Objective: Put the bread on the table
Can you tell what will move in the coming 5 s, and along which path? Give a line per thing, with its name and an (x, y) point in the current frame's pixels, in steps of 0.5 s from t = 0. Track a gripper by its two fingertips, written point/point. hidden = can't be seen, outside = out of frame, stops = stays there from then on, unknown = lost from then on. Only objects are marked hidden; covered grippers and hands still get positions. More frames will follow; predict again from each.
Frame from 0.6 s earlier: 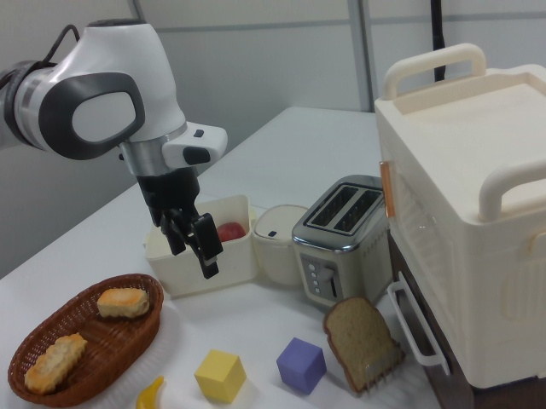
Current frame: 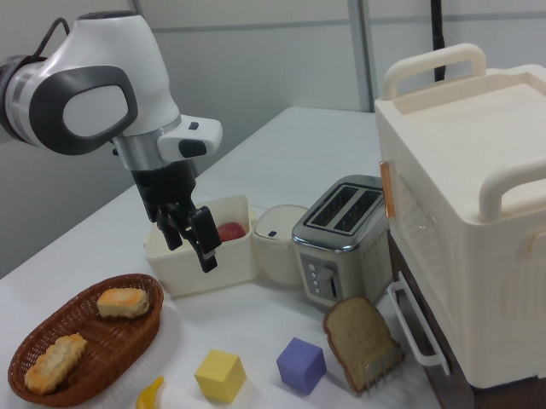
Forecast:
long golden bread pastry: (55, 364) (55, 364) (55, 364) (55, 364) (55, 364) (55, 364) (55, 364) (57, 364) (65, 354) (78, 328) (129, 318)
gripper: (209, 268)/(179, 249) (209, 272)/(178, 253) (177, 288)/(155, 268) (78, 287)/(53, 278) (50, 335)/(19, 334) (60, 334)/(27, 333) (68, 348)/(35, 346) (72, 355)/(39, 354) (68, 359)/(62, 359) (81, 325)/(77, 325) (167, 277)/(164, 276)

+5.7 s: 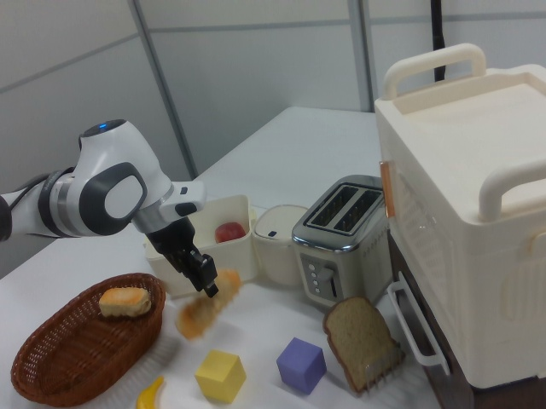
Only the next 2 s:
long golden bread pastry: (209, 304) (229, 316) stops
gripper: (214, 293)/(204, 288) (220, 291)/(194, 279) (218, 284)/(192, 271) (229, 267)/(205, 242) (228, 275)/(201, 250)

